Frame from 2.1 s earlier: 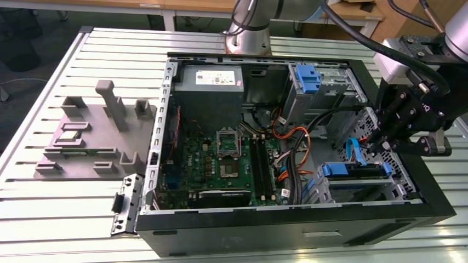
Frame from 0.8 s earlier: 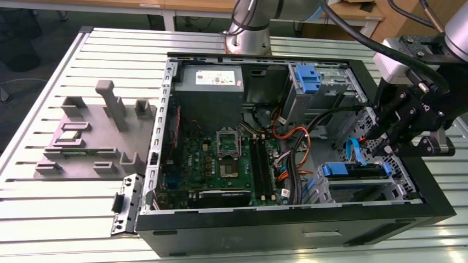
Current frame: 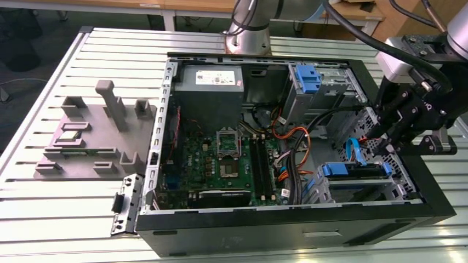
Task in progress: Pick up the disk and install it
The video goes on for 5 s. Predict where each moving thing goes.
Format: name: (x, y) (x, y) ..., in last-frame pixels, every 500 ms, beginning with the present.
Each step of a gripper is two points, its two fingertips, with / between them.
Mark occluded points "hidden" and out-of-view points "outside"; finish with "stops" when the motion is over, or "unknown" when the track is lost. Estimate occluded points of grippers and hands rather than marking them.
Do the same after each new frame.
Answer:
black robot gripper: (366, 135)/(374, 153) (370, 135)/(378, 153) (371, 135)/(379, 153) (373, 135)/(381, 153) stops

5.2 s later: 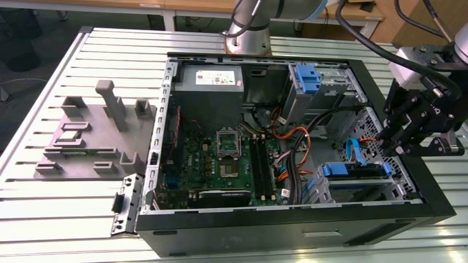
SATA power cable with black connector: (371, 140) (370, 143) (369, 145) (368, 146) stops
black robot gripper: (375, 138)/(383, 155) (374, 140)/(382, 157) (371, 142)/(378, 159) (366, 143)/(373, 161) (363, 144)/(370, 162) (363, 145)/(370, 163) (365, 148)/(371, 165) (366, 150)/(373, 167) (367, 152)/(371, 163) stops

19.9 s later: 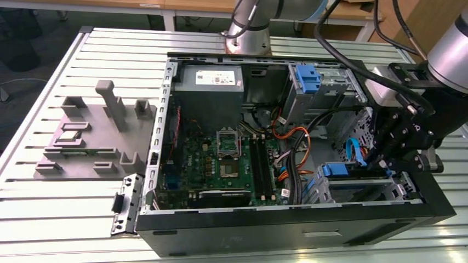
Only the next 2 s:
black robot gripper: (363, 159)/(369, 169) (369, 152)/(375, 162) (372, 149)/(379, 159) stops

